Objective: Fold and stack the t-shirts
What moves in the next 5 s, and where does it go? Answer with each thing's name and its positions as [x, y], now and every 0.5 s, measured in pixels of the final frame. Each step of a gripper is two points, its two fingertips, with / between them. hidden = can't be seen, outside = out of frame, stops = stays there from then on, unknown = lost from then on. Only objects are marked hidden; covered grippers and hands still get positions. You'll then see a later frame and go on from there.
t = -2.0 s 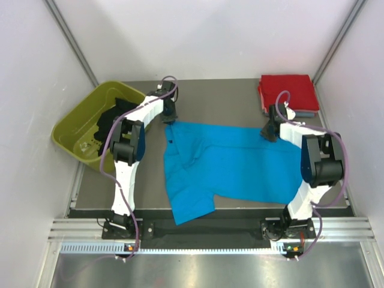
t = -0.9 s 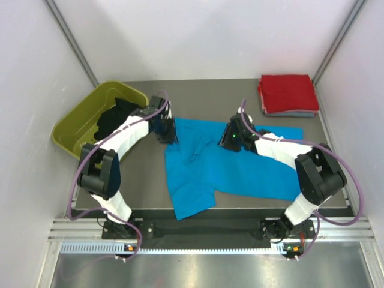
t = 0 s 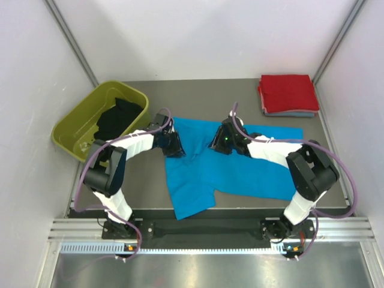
robot's left gripper: [181, 156]/[185, 155] [182, 156]/[185, 155] [184, 154]/[184, 154] [184, 154]/[184, 154] [182, 152]/[182, 152] [180, 150]/[180, 150] [176, 148]/[176, 148] [174, 146]/[174, 146] [174, 146]/[174, 146] [174, 145]/[174, 145] [177, 150]/[177, 150]
robot's right gripper: [209, 147]/[214, 149] [201, 152]/[205, 154] [200, 150]/[204, 152] [201, 150]/[201, 150] [206, 147]/[206, 147] [207, 145]/[207, 145] [204, 144]/[209, 145] [204, 148]/[208, 149] [204, 149]/[206, 150] [208, 147]/[208, 147] [211, 149]/[211, 149]

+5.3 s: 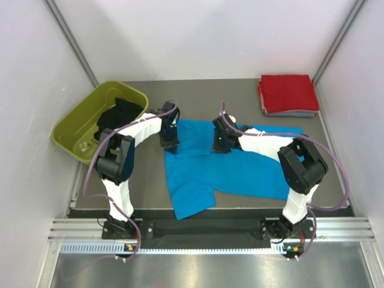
blue t-shirt: [227, 163] [227, 163] [227, 162] [227, 159] [227, 156] [227, 156] [227, 156] [227, 156] [229, 155] stops
robot's left gripper: [175, 153]/[176, 153] [179, 127]/[183, 127] [177, 128]/[180, 128] [177, 124]/[180, 123] [174, 118]/[178, 118] [170, 161]/[177, 162] [169, 199]/[176, 199] [172, 204]/[178, 204] [179, 196]/[179, 196] [188, 178]/[188, 178] [186, 170]/[186, 170]
robot's right gripper: [213, 151]/[215, 151] [236, 138]/[239, 139] [257, 133]/[259, 134] [258, 123]/[260, 124] [257, 120]/[259, 121] [260, 122]/[264, 124] [258, 139]/[262, 140] [259, 136]/[263, 138] [283, 150]/[289, 156] [305, 184]/[309, 192] [302, 191]/[306, 199]

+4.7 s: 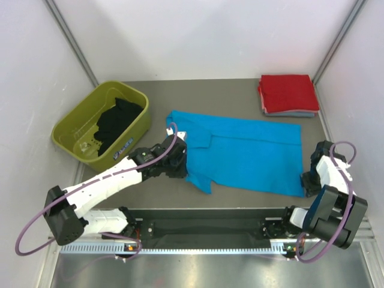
blue t-shirt: [230, 153] [231, 152] [231, 152] [231, 150] [231, 147] [231, 142] stops
robot's left gripper: [188, 175]/[188, 175] [184, 170]/[184, 170] [185, 162]/[185, 162] [183, 154]/[183, 154] [182, 140]/[182, 140] [179, 133]/[179, 133] [178, 127]/[178, 127] [177, 122]/[177, 122] stops
robot's right gripper: [305, 188]/[308, 197] [302, 191]/[306, 199] [305, 194]/[305, 194] [305, 182]/[305, 182] [302, 170]/[302, 170] [302, 160]/[302, 160] [302, 154]/[302, 154] [302, 151]/[302, 151] [302, 147]/[303, 148] [301, 144]/[303, 146] [299, 142]/[303, 144]

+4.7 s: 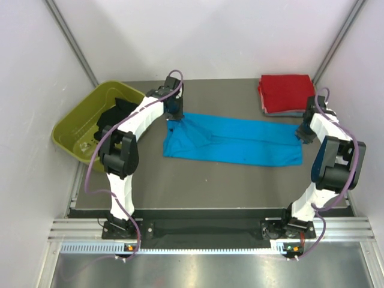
robot's left gripper: [180, 121]/[180, 121] [180, 122]/[180, 122] [180, 122]/[180, 122] [180, 122]/[180, 122] [180, 123]/[180, 123] [180, 123]/[180, 123] [180, 121]/[180, 121] [177, 123]/[177, 123] [173, 128]/[173, 128] [170, 133]/[170, 133] [174, 129]/[174, 129]
robot's right gripper: [301, 140]/[304, 143] [298, 146]/[301, 148] [300, 146]/[301, 147] [300, 147]/[300, 147] [298, 144]/[301, 147] [299, 147]/[300, 148] [303, 147]/[303, 147] [306, 150]/[306, 150] [310, 161]/[310, 161] [312, 167]/[312, 167] [308, 161]/[308, 161]

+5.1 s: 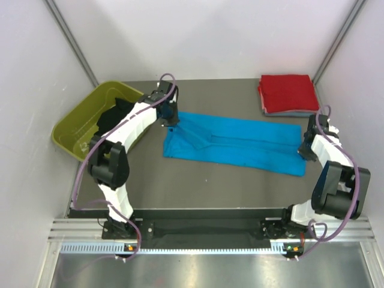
robot's left gripper: [175, 126]/[175, 126] [173, 123]/[173, 123] [175, 123]/[175, 123] [173, 125]/[173, 125] [174, 123]/[174, 123] [174, 123]/[174, 123] [176, 122]/[176, 122] [179, 119]/[179, 119] [182, 115]/[182, 115] [184, 112]/[185, 112] [175, 129]/[176, 129]
robot's right gripper: [306, 159]/[306, 159] [302, 150]/[302, 150] [302, 146]/[302, 146] [301, 147]/[301, 147] [300, 146]/[300, 146] [299, 145]/[302, 147] [301, 141]/[303, 142] [295, 149]/[295, 149] [295, 149]/[295, 149] [296, 150]/[296, 150] [266, 144]/[267, 144]

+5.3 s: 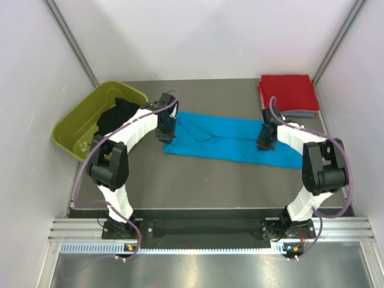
robot's left gripper: [169, 143]/[170, 143] [164, 151]/[168, 151] [163, 154]/[167, 154] [157, 153]/[159, 153] [163, 140]/[166, 140] [180, 131]/[182, 131] [179, 133]/[180, 133] [179, 123]/[181, 123] [184, 138]/[185, 138] [180, 146]/[182, 146] [177, 145]/[179, 145]
robot's right gripper: [260, 149]/[260, 149] [261, 150]/[261, 151] [263, 150]/[263, 150] [264, 150]/[264, 150] [263, 149]/[264, 149] [227, 137]/[227, 137] [209, 138]/[209, 138] [211, 136]/[211, 136] [220, 133]/[221, 133] [228, 138]/[229, 138] [233, 133]/[234, 133]

